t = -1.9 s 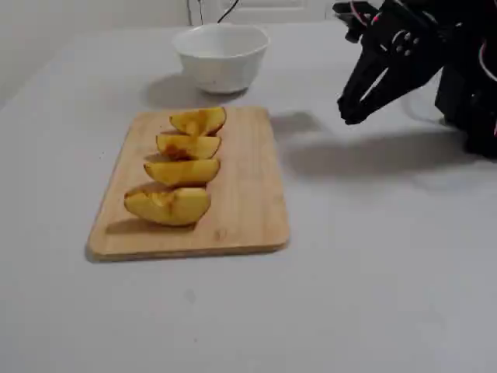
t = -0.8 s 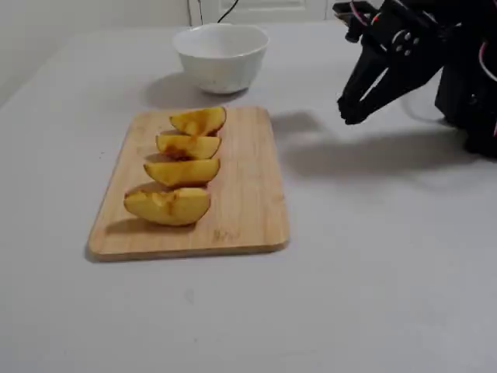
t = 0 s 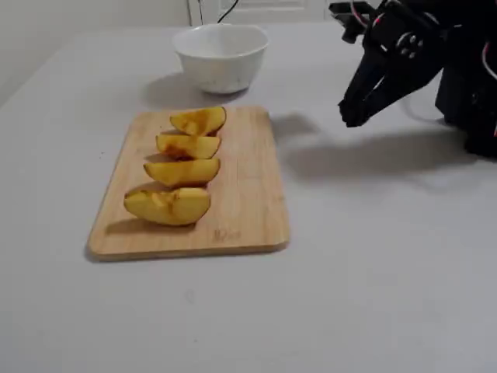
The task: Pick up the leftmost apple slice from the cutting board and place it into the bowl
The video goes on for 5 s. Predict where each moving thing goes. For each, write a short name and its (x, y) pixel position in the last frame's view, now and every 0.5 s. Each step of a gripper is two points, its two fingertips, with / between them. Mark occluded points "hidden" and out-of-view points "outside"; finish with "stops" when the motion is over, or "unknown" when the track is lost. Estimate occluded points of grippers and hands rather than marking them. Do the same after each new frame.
apple slice: (168, 206) (168, 206) (168, 206) (168, 206) (166, 203) (158, 167) (164, 57) (191, 27) hidden hidden hidden
black robot gripper: (343, 117)/(350, 125) (325, 110)/(332, 112) (253, 144)/(266, 137) (197, 182)/(214, 169) (179, 225)/(200, 200) (167, 189)/(188, 180) (157, 67)/(178, 75) (175, 32)/(197, 43) (194, 51)/(221, 56) outside outside

